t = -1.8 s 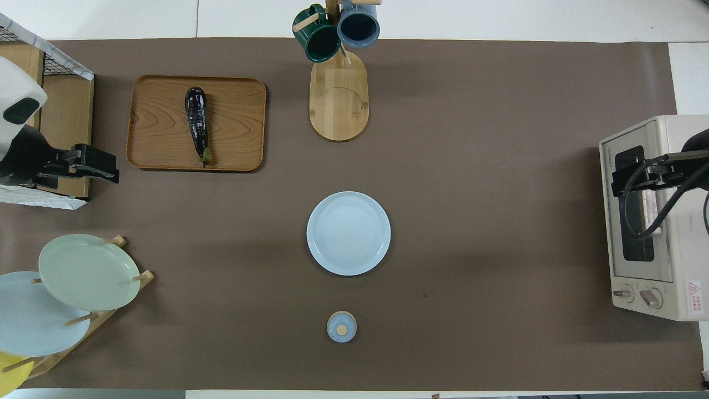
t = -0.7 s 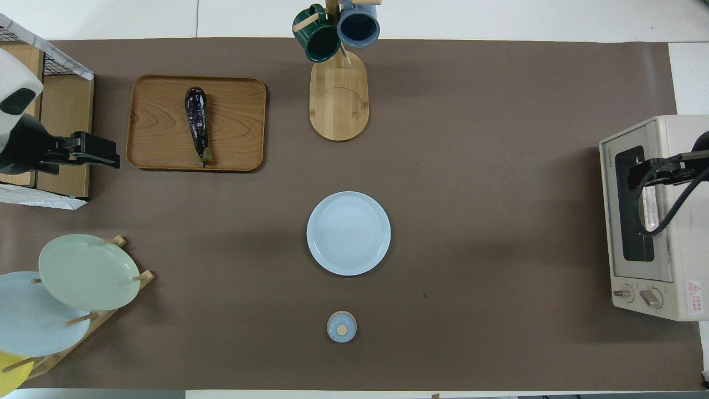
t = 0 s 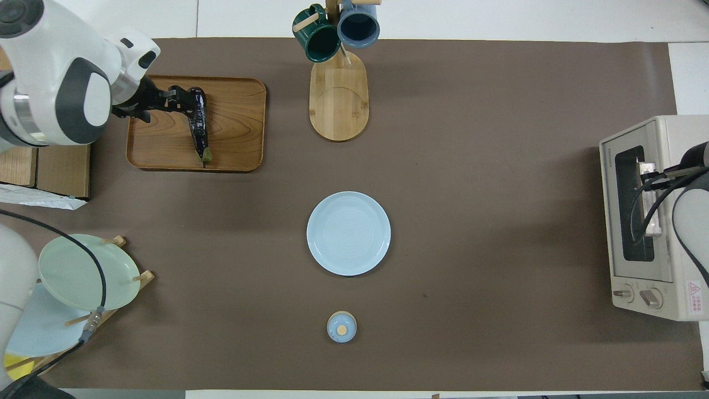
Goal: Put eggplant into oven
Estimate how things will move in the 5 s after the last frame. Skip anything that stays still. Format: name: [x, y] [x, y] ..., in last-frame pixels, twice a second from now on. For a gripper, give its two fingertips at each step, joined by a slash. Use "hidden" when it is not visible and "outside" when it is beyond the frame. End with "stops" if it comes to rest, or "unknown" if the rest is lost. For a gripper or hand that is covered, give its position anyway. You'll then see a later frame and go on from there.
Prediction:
dark purple eggplant: [198, 125] [198, 125] [199, 125] [201, 125] [210, 127] [270, 170] [351, 243] stops
toaster oven glass door: [636, 204] [635, 204] [627, 204] [632, 204] [636, 204] [636, 204] [635, 204] [630, 204] [595, 206] [585, 207] [575, 208]
robot's left gripper: [186, 113]/[145, 117] [201, 100]/[163, 104] [210, 108]/[173, 112] [206, 110]/[188, 112] [215, 109]/[195, 115] [329, 185]/[310, 190] [361, 227]/[342, 229] [360, 225]/[334, 227] [315, 192]/[272, 197] [203, 161]/[156, 167] [131, 182]/[76, 184]
robot's right gripper: [652, 184]/[652, 184] [651, 186]/[651, 186] [622, 189]/[622, 189] [593, 191]/[593, 191] [623, 193]/[623, 193] [647, 198]/[647, 198] [647, 199]/[647, 199] [616, 200]/[616, 200] [564, 203]/[563, 203] [542, 205]/[541, 205] [531, 215]/[531, 215]

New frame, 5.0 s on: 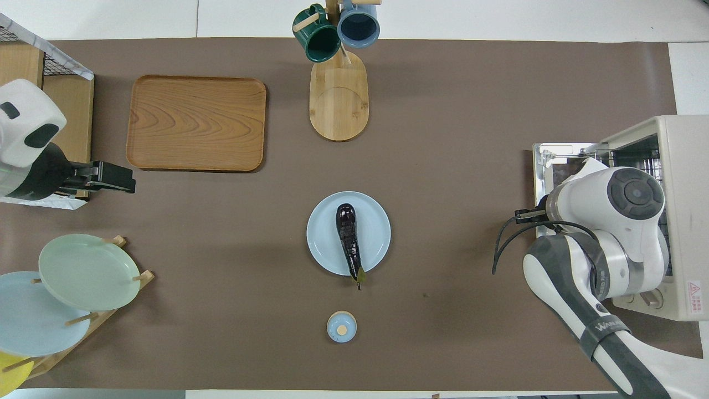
dark purple eggplant: [349, 243] [349, 243] [349, 243] [349, 243] [349, 243] [357, 239] [387, 223] [425, 197] hidden hidden hidden
light blue plate: [348, 233] [348, 233] [348, 233] [348, 233] [348, 233] [355, 231] [381, 222] [421, 198] hidden hidden hidden
robot's left gripper: [129, 184]/[74, 186] [114, 189]/[56, 190] [102, 181]/[44, 183] [106, 172]/[49, 174] [103, 182]/[45, 184] [101, 189]/[43, 190] stops
robot's right gripper: [531, 216]/[530, 216] [489, 211]/[487, 211] [422, 207]/[387, 209] [316, 235]/[273, 232] [312, 238]/[285, 237] [311, 243]/[305, 243] [341, 225]/[340, 225] [451, 199]/[450, 199] [544, 203]/[542, 203] [585, 208]/[583, 209] [595, 212]/[590, 213]

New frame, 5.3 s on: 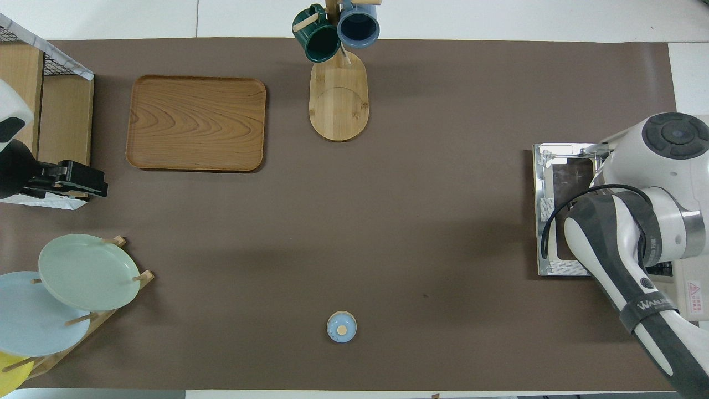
toaster oven glass door: [575, 208] [575, 208] [575, 208] [575, 208] [575, 208] [595, 206] [635, 204] stops
robot's right gripper: [604, 208]/[581, 214] [546, 193]/[539, 196] [528, 203]/[528, 203] [529, 207]/[529, 208] [529, 209]/[529, 209] [560, 200]/[560, 200] [648, 191]/[647, 191] [672, 193]/[669, 194] [671, 179]/[637, 190] [663, 175]/[607, 189] [676, 176]/[619, 189]

